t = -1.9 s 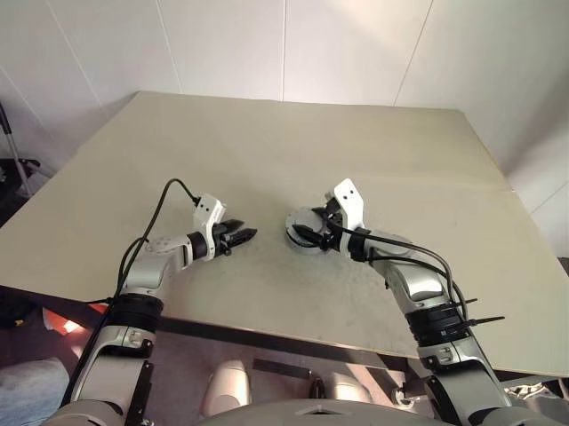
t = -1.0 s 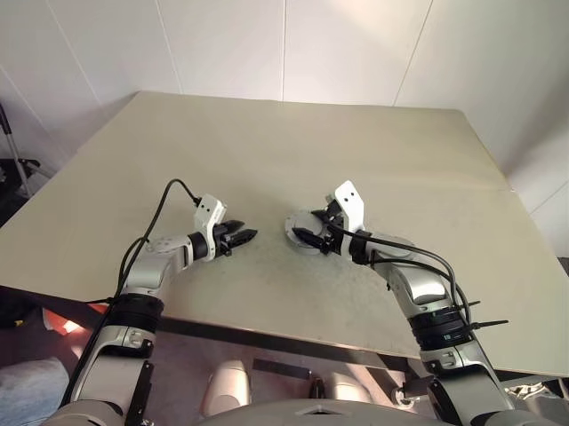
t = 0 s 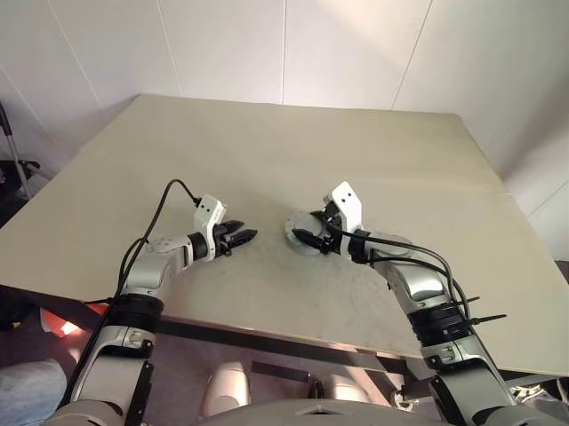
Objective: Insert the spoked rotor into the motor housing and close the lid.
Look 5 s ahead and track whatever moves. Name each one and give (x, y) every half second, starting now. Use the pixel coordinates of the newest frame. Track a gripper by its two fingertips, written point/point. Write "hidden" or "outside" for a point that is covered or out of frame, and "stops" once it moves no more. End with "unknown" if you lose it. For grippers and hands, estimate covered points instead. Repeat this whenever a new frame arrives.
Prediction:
left gripper: (258, 231)/(244, 223) (258, 232)/(245, 225) (259, 234)/(246, 226) (271, 220)/(258, 215) (288, 212)/(278, 212) (296, 225)/(290, 227) (282, 233)/(276, 233) (263, 195)/(258, 199) (289, 217)/(283, 221) (298, 225)/(292, 229) (296, 223)/(290, 228)
right gripper: (292, 230)/(309, 213) (291, 231)/(309, 213) (292, 230)/(310, 213) (293, 231)/(312, 214) (293, 232)/(311, 215) (293, 234)/(311, 217) (294, 237)/(316, 217) (292, 235)/(314, 215) (292, 236)/(314, 216) (297, 234)/(320, 216) (308, 230)/(332, 216)

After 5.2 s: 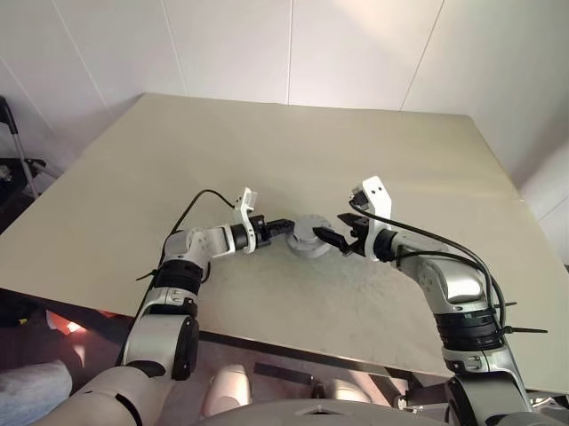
gray round lid: (309, 233) (310, 234) (309, 233) (307, 230) (306, 220) (304, 207) (294, 195) (288, 189) (286, 188) (262, 192) (207, 198)
gray motor housing: (309, 238) (310, 239) (309, 239) (307, 235) (306, 226) (303, 212) (294, 200) (288, 195) (285, 194) (262, 197) (207, 202)
left gripper: (295, 223)/(290, 227) (298, 223)/(292, 227) (297, 223)/(292, 227) (292, 222)/(287, 227) (285, 219)/(280, 224) (273, 201)/(268, 210) (273, 182)/(270, 203) (280, 179)/(275, 201) (277, 178)/(273, 194) (252, 182)/(250, 197) (196, 189)/(196, 202)
right gripper: (312, 228)/(337, 216) (318, 233)/(338, 227) (323, 233)/(331, 238) (297, 228)/(310, 242) (297, 216)/(303, 228) (298, 200)/(303, 213) (289, 188)/(296, 202) (280, 182)/(289, 197) (279, 176)/(290, 193) (282, 170)/(295, 189) (286, 170)/(300, 188)

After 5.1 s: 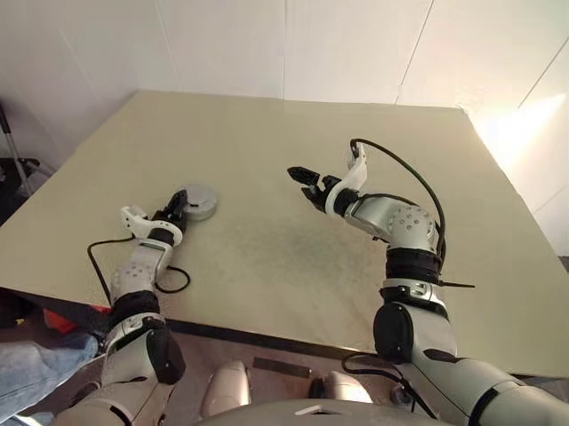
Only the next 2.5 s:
left gripper: (185, 190)/(185, 203) (213, 197)/(207, 202) (254, 209)/(238, 201) (281, 215)/(258, 199) stops
right gripper: (287, 170)/(300, 188) (301, 187)/(317, 193) (323, 210)/(340, 199) (335, 219)/(354, 199) (334, 211)/(355, 192) (337, 202)/(359, 185)

